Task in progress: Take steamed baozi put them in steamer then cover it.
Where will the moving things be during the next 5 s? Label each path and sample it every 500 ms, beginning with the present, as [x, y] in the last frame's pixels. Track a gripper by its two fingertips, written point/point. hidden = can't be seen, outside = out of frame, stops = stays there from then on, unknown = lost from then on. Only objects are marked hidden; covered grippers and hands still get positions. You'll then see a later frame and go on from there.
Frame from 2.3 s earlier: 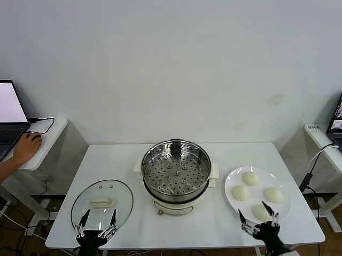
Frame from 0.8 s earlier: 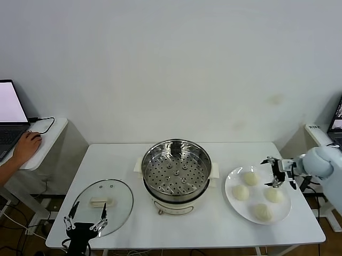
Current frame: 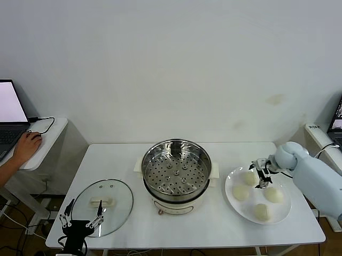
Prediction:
white baozi: [251, 178] [250, 178] [253, 175] [256, 159] [219, 138] [200, 145] [182, 152] [174, 155] stops
robot's left gripper: [74, 199]/[101, 201] [73, 198]/[100, 199] [72, 197]/[99, 199] [72, 195]/[100, 196] [69, 193]/[97, 194] [66, 192]/[94, 192] [65, 194]/[92, 194] [64, 193]/[91, 193] [63, 191]/[91, 191] [67, 187]/[95, 188] [68, 189]/[96, 190]
robot's right gripper: [251, 170]/[256, 188] [250, 172]/[254, 186] [252, 172]/[255, 184] [254, 152]/[258, 165] [215, 132]/[221, 146] [178, 145]/[187, 156] [169, 151]/[181, 158] [168, 152]/[184, 159] [186, 137]/[201, 152] [239, 149]/[248, 170] [256, 180]/[263, 201]

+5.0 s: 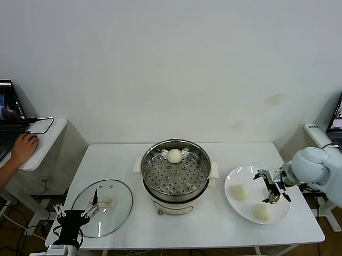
white baozi: [240, 193] [240, 193] [240, 193] [240, 193] [240, 193] [239, 173] [231, 158] [199, 161] [166, 165] [158, 167] [158, 168]
robot's left gripper: [68, 189]/[96, 190] [67, 190]/[94, 191] [65, 190]/[93, 191] [65, 190]/[93, 191] [65, 190]/[92, 191] [65, 188]/[92, 189] [64, 186]/[92, 187] [59, 185]/[88, 185] stops
robot's right gripper: [256, 180]/[263, 201] [252, 183]/[258, 203] [244, 183]/[249, 202] [240, 184]/[244, 201] [241, 187]/[244, 200] [245, 178]/[249, 190] [231, 145]/[234, 159] [186, 145]/[188, 159] [163, 159]/[164, 172] [160, 161]/[160, 176] [174, 146]/[178, 166]

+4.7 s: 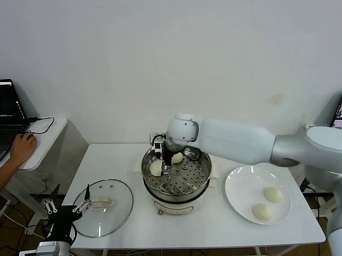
white baozi: [262, 212] [262, 212] [262, 212] [262, 212] [262, 212] [261, 205] [259, 191] [257, 176] [222, 149] [186, 162] [174, 181]
robot's left gripper: [59, 184]/[88, 184] [60, 184]/[89, 184] [65, 185]/[93, 186] [64, 188]/[92, 189] [63, 190]/[91, 190] [63, 190]/[91, 190] [63, 190]/[91, 190] [65, 186]/[93, 187] [63, 185]/[91, 186] [58, 185]/[87, 185] [59, 186]/[88, 185]
robot's right gripper: [162, 155]/[163, 174] [198, 148]/[204, 168] [248, 175]/[257, 197] [268, 196]/[278, 218] [263, 200]/[272, 221] [261, 204]/[268, 221] [261, 205]/[266, 217] [259, 175]/[263, 188] [223, 140]/[227, 153] [183, 156]/[190, 168] [168, 179]/[180, 188]

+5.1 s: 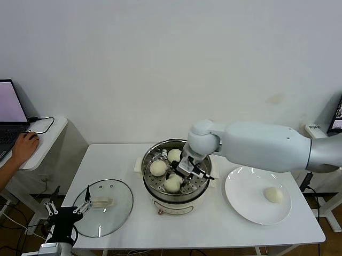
white baozi: [274, 195] [274, 195] [274, 195] [274, 195] [274, 195] [274, 195] [273, 194] [269, 184] [263, 168] [243, 157] [205, 153]
robot's left gripper: [59, 186]/[88, 186] [59, 186]/[88, 186] [62, 183]/[91, 184] [67, 183]/[95, 184] [67, 185]/[95, 186] [67, 185]/[95, 186] [67, 186]/[95, 187] [67, 186]/[95, 187] [68, 185]/[96, 186] [70, 183]/[98, 184] [65, 183]/[93, 183]
robot's right gripper: [168, 180]/[181, 188] [167, 177]/[186, 188] [197, 149]/[211, 168] [256, 158]/[263, 180] [275, 177]/[280, 198] [277, 185]/[280, 205] [273, 186]/[275, 204] [275, 189]/[277, 202] [275, 175]/[276, 188] [243, 142]/[243, 156] [204, 143]/[205, 157]

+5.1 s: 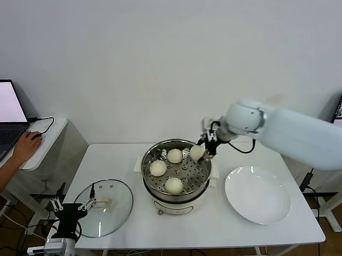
white baozi: [197, 153] [191, 163] [189, 169] stops
robot's left gripper: [65, 182]/[93, 183] [65, 183]/[93, 183] [65, 183]/[93, 183] [66, 182]/[94, 183] [72, 186]/[99, 187] [72, 185]/[98, 190] [74, 197]/[88, 209] [89, 203]/[96, 216] [98, 195]/[102, 208] [98, 185]/[102, 197] [98, 183]/[102, 193]
robot's right gripper: [200, 146]/[201, 161] [190, 160]/[191, 173] [190, 158]/[191, 176] [194, 143]/[193, 163] [204, 127]/[191, 144] [253, 134]/[231, 142] [313, 170]/[286, 169] [333, 190]/[304, 187] [341, 199]/[310, 195] [341, 203]/[311, 200] [338, 204]/[308, 201]

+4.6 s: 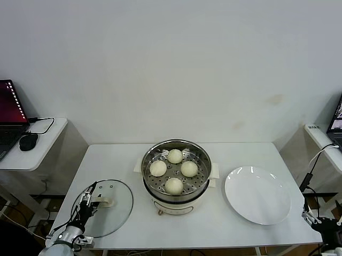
glass lid with cream handle: [102, 208] [102, 208] [98, 205] [87, 189] [101, 170] [139, 162] [165, 162] [175, 164] [177, 166] stops
robot's left gripper: [97, 183]/[102, 196] [99, 184]/[102, 192] [98, 187]/[98, 189] [82, 172]/[83, 173] [92, 145]/[93, 146] [135, 136]/[136, 138] [164, 138]/[165, 140] [175, 140]/[175, 141] [176, 143]/[176, 144] [178, 145]/[178, 147] [177, 142]/[177, 149]
robot's right gripper: [341, 203]/[310, 200] [337, 204]/[307, 201] [330, 203]/[301, 201] [320, 200]/[292, 199] [310, 199]/[283, 199] [294, 200]/[269, 200] [285, 202]/[261, 204] [282, 203]/[258, 205] stops

